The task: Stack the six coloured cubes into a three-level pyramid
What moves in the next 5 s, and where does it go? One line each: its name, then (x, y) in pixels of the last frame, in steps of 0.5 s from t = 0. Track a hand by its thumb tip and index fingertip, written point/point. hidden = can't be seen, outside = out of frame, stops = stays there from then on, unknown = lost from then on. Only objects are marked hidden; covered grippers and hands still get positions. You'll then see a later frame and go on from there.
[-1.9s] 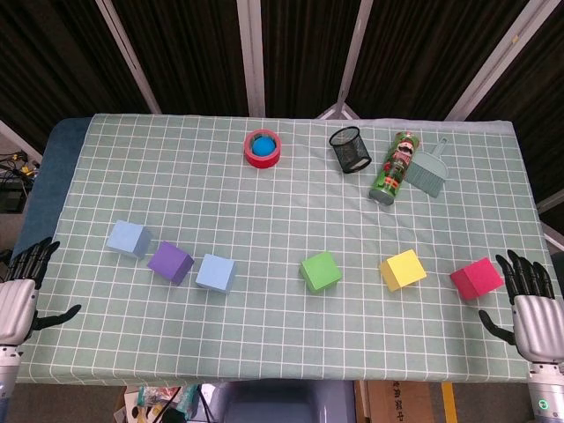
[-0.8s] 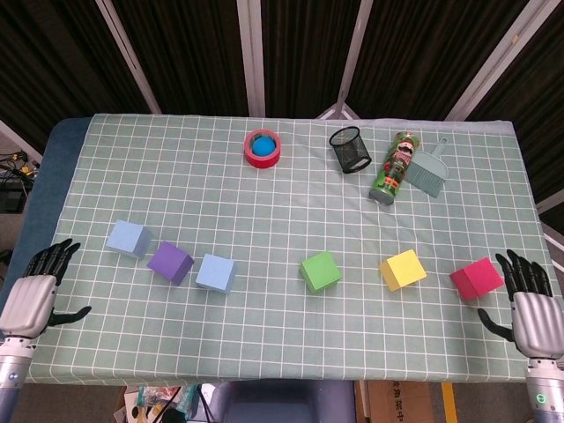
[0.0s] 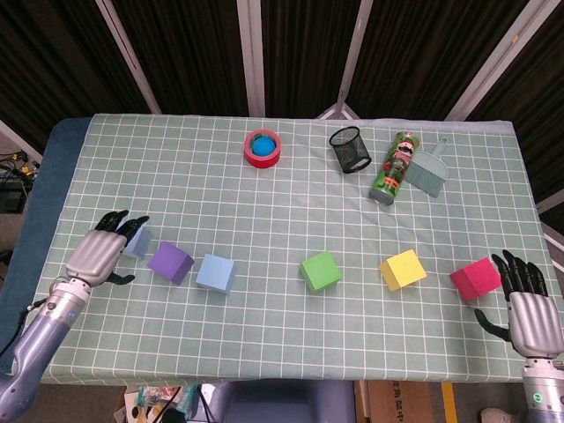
purple cube: (171, 263) (171, 263) (171, 263) (172, 265) (178, 259) (192, 241) (216, 227) (229, 222) (235, 222) (238, 223) (240, 222)
left robot hand: (134, 277)/(149, 218) (155, 274)/(182, 220) (158, 278)/(186, 227) (162, 280)/(189, 228) (172, 274)/(194, 220) (189, 256)/(203, 199) (215, 240)/(226, 183) (231, 233)/(239, 178) (237, 234)/(245, 180) stops
right robot hand: (476, 309)/(492, 255) (481, 309)/(499, 255) (484, 309)/(502, 255) (484, 310)/(502, 255) (485, 311)/(504, 257) (486, 312)/(507, 258) stops

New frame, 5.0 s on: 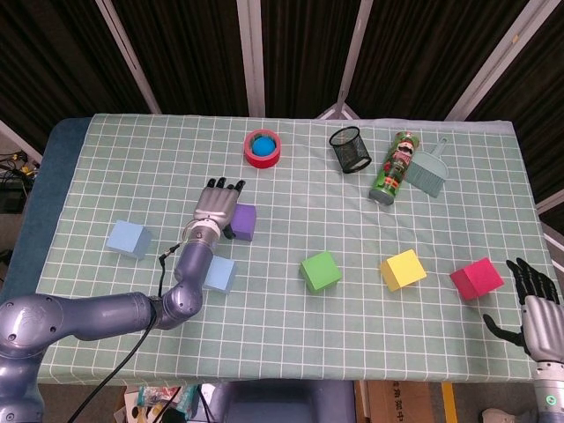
light blue cube: (216, 274) (216, 274) (216, 274) (216, 274) (216, 274) (216, 274) (216, 274) (216, 274) (217, 278) (221, 275) (232, 261)
left robot hand: (234, 236)/(244, 182) (234, 239)/(243, 184) (232, 239)/(241, 184) (230, 236)/(240, 178) (213, 262)/(230, 203) (203, 285)/(227, 226) (204, 293)/(231, 239) (210, 295)/(239, 243) (216, 296)/(244, 246) (222, 293)/(249, 242) (234, 279)/(260, 226)

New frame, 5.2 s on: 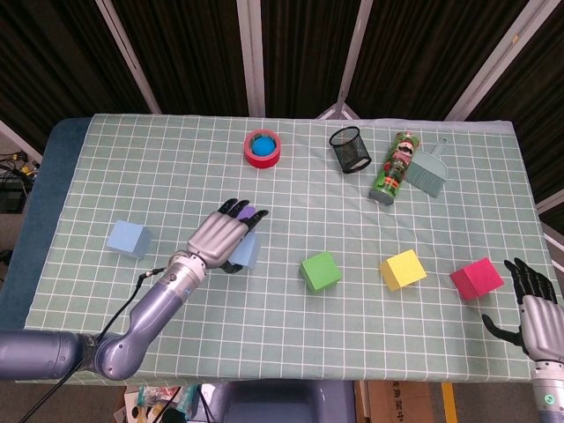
light blue cube: (241, 249) (262, 217) (284, 220) (280, 226) (273, 226) (270, 226) stops
left robot hand: (241, 267)/(268, 211) (268, 234)/(289, 178) (291, 234)/(308, 181) (287, 241)/(304, 189) (280, 240)/(295, 190) (276, 241)/(292, 191) (275, 241)/(291, 191) (273, 242)/(289, 192) (270, 243)/(287, 192) (266, 243)/(283, 190) (258, 245)/(273, 192)

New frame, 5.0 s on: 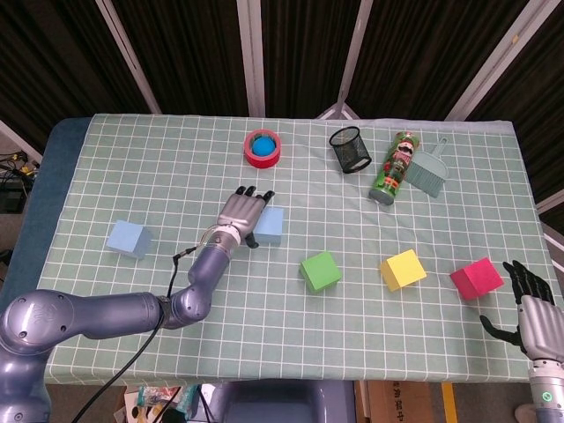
left robot hand: (258, 245)/(273, 192) (256, 247)/(272, 194) (255, 246)/(271, 192) (248, 225)/(257, 164) (182, 237)/(183, 172) (149, 248)/(142, 181) (148, 245)/(138, 177) (147, 243)/(136, 175) stops
right robot hand: (480, 316)/(503, 263) (481, 315)/(504, 263) (480, 316)/(503, 263) (483, 316)/(505, 263) (469, 316)/(487, 260) (423, 318)/(425, 261) (372, 318)/(364, 263) (337, 307)/(327, 255) (316, 293)/(307, 242) (300, 279)/(293, 229) (311, 278)/(308, 226)

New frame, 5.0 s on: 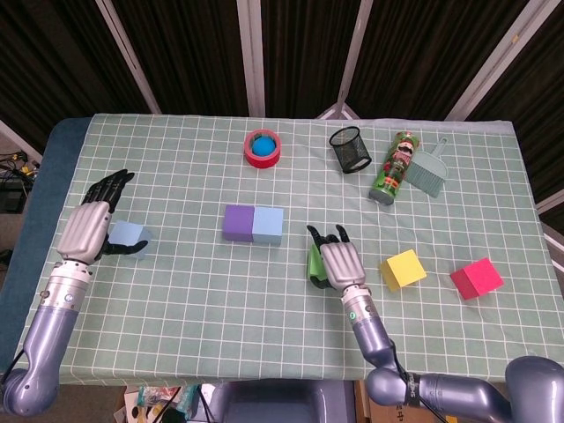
green cube: (326, 263) (325, 250) (323, 236) (312, 231) (307, 228) (305, 228) stops
right robot hand: (311, 278)/(308, 226) (311, 264)/(308, 212) (308, 249)/(307, 198) (298, 244)/(295, 193) (293, 241)/(289, 191) (291, 241)/(287, 192) (288, 241)/(284, 192) (286, 241)/(283, 192) (287, 240)/(284, 190) (287, 240)/(285, 191) (287, 243)/(283, 197)

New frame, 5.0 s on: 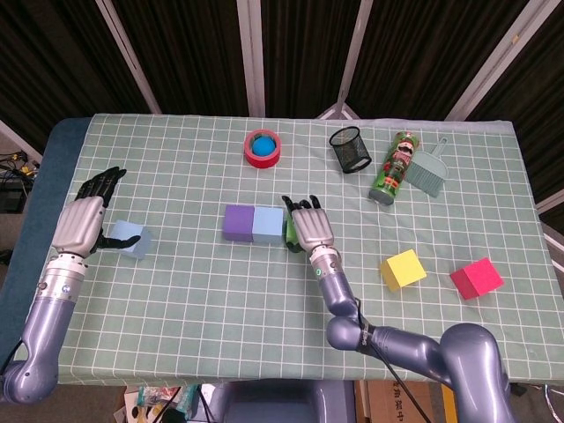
right robot hand: (287, 243)/(283, 197) (289, 246)/(284, 197) (295, 248)/(289, 197) (322, 264)/(316, 213) (328, 277)/(323, 227) (322, 281)/(318, 232) (316, 282)/(311, 232) (320, 279)/(315, 230) (345, 277)/(343, 226) (393, 285)/(396, 230) (407, 291)/(410, 236)

